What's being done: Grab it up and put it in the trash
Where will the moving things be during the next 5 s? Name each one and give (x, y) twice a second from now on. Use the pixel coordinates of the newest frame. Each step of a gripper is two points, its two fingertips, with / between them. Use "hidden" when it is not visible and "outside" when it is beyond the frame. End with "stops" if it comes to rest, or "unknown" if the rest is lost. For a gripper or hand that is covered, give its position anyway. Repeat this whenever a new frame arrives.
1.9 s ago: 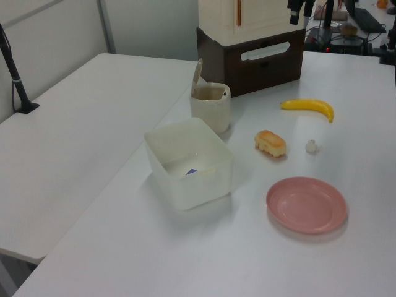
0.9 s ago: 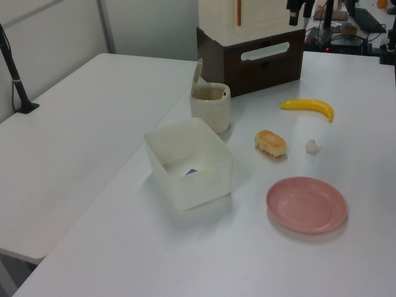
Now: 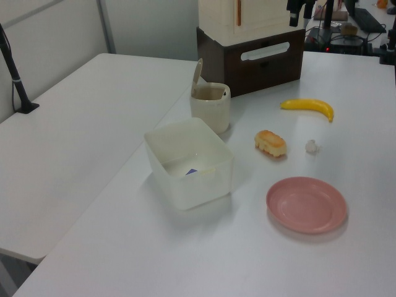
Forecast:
gripper: (306, 18)/(293, 26) (307, 18)/(293, 26) (307, 19)/(293, 26) (307, 19)/(295, 27) (307, 21)/(295, 29) (308, 28)/(296, 36) (306, 51)/(301, 62) (299, 82)/(297, 96) (307, 111)/(309, 129) (311, 123)/(316, 141) (312, 126)/(318, 143)

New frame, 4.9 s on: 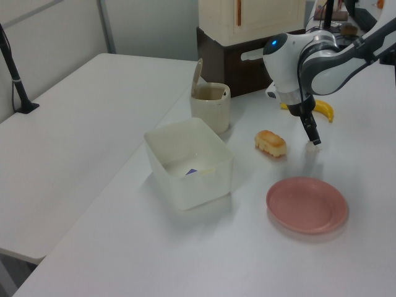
crumpled white paper ball: (312, 147) (312, 147) (312, 147) (311, 146) (307, 144) (303, 145) (292, 133) (274, 112) (252, 90) (228, 84) (213, 85)
gripper: (312, 125)/(317, 143) (316, 134)/(320, 145) (317, 138)/(321, 149) (317, 137)/(321, 151) (318, 146)/(318, 146) (314, 144)/(314, 144) (301, 131)/(301, 132) (284, 114)/(284, 114) (262, 91)/(262, 91) (235, 91)/(235, 91) (217, 90)/(217, 90)

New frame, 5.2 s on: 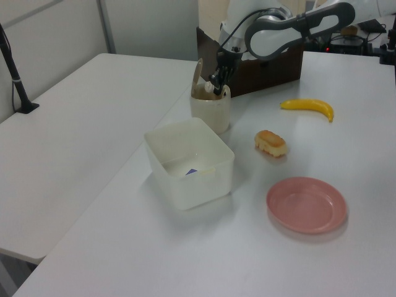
gripper: (217, 93)/(217, 94) (222, 90)/(214, 94) (229, 72)/(212, 80) (260, 41)/(242, 50) (302, 5)/(286, 13) (321, 3)/(305, 12) (308, 21)/(293, 30) (306, 24)/(295, 34) (305, 25)/(295, 34) (307, 25)/(297, 34) (308, 26)/(295, 33)

